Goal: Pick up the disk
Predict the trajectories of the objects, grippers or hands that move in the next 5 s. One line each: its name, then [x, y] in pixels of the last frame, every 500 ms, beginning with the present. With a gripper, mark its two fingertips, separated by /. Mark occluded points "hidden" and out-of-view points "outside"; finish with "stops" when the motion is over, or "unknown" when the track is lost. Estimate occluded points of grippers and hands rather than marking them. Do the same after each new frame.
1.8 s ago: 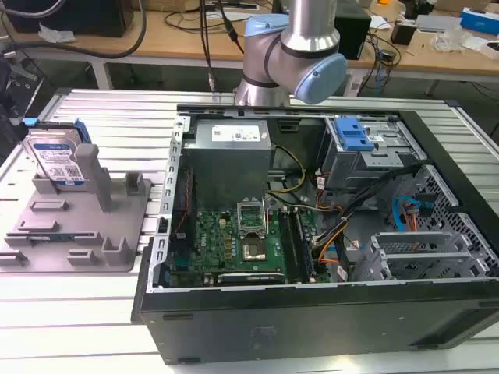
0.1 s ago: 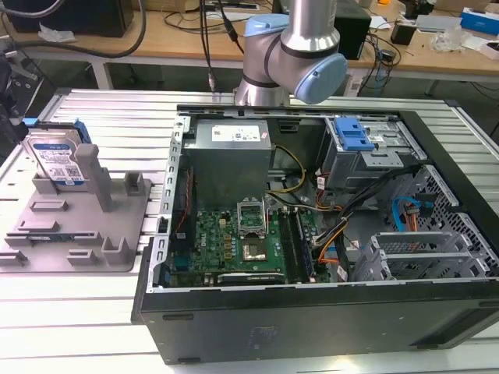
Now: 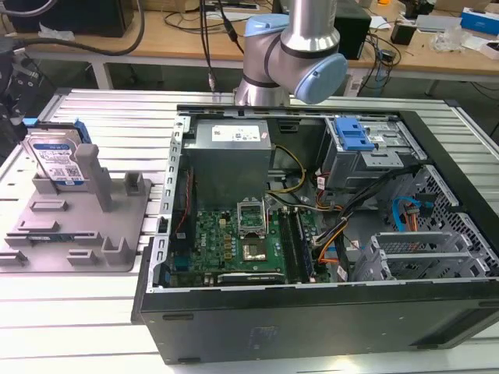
black two-finger gripper: [5, 143]/[26, 133] [10, 143]/[24, 131] [15, 141]/[22, 129] [20, 139]/[21, 126] [24, 138]/[21, 124] [28, 135]/[20, 121] [30, 133]/[20, 119] [30, 132]/[21, 117] [31, 131]/[22, 115] stops

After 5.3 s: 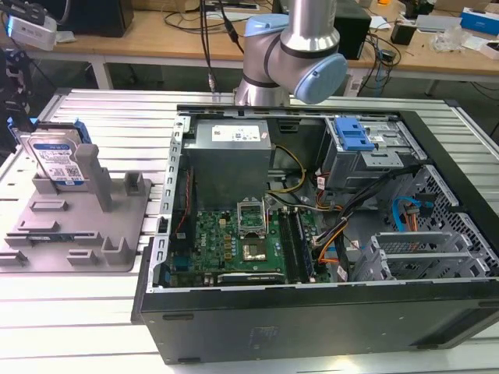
black two-finger gripper: [32, 131]/[25, 114] [30, 131]/[29, 114] [28, 131]/[32, 114] [26, 131]/[36, 114] [24, 129]/[35, 113] [23, 128]/[34, 112] [21, 127]/[33, 111] [20, 125]/[32, 110] [20, 125]/[31, 109] [20, 127]/[32, 111] [22, 129]/[33, 114]

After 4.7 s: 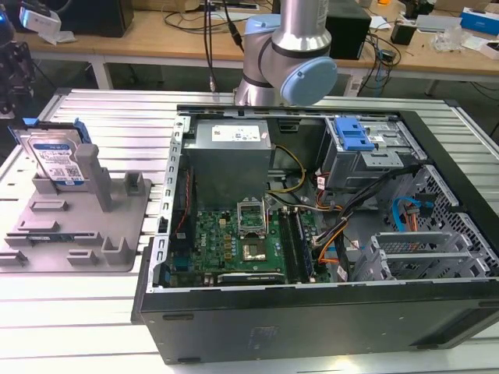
black two-finger gripper: [21, 128]/[33, 112] [22, 130]/[34, 114] [23, 131]/[35, 116] [24, 134]/[36, 118] [25, 135]/[37, 120] [26, 137]/[38, 122] [28, 141]/[40, 126] [30, 144]/[41, 129] [32, 146]/[43, 131] stops

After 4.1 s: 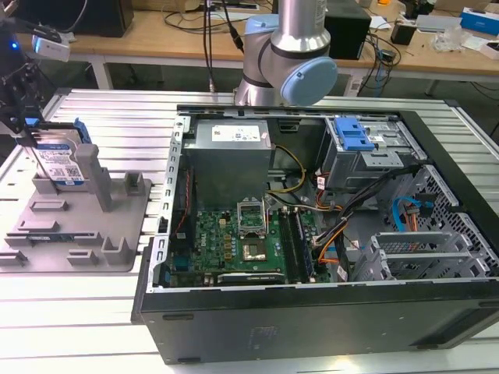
hard disk in blue caddy: [57, 157] [57, 157] [57, 157] [57, 157] [57, 157] [57, 157] [57, 157] [57, 157] [55, 153] [51, 145] [44, 131]

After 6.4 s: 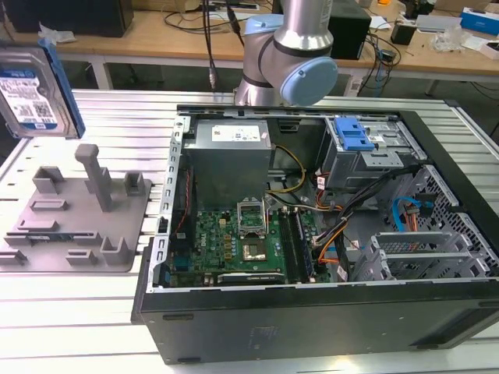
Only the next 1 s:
hard disk in blue caddy: [26, 91] [17, 72] [8, 52]

